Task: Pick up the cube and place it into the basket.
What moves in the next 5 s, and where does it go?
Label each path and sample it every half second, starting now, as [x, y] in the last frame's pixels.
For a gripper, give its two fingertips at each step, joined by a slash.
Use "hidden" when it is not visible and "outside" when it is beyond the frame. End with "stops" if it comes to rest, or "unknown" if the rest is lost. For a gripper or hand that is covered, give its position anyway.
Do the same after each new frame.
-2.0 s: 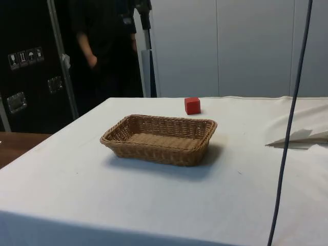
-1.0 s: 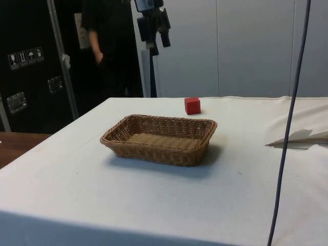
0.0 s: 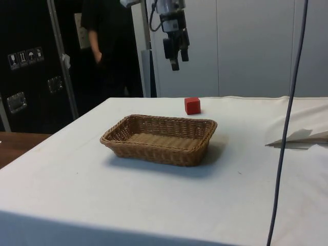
red cube: [192, 106] [192, 106] [192, 106] [192, 106] [192, 106] [192, 106] [192, 106] [192, 105] [192, 104] [187, 97] [182, 93]
robot gripper: [176, 70]/[186, 60] [182, 75]/[191, 65] [186, 81]/[193, 71] [188, 90]/[194, 78] [189, 96]/[193, 85] [190, 102]/[193, 91] [192, 108]/[193, 97] [194, 109]/[194, 100] [193, 107]/[193, 101] [188, 101]/[188, 94] [183, 96]/[184, 90]

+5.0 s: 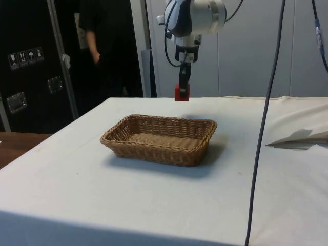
red cube: [182, 93] [179, 93] [174, 86] [167, 76] [160, 68] [155, 68] [150, 74] [148, 93] [152, 114] [161, 128] [161, 135]
robot gripper: [183, 96]/[184, 90] [179, 96]/[181, 90] [174, 89]/[177, 83] [167, 79]/[170, 73] [159, 71]/[163, 66] [154, 72]/[158, 66] [148, 78]/[153, 72] [147, 97]/[151, 91] [152, 118]/[155, 109] [160, 133]/[163, 124] [160, 138]/[163, 127]

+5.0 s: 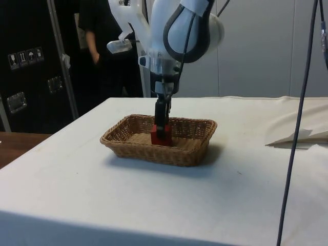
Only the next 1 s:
robot gripper: [160, 138]/[163, 127] [157, 132]/[162, 119] [143, 116]/[152, 105]

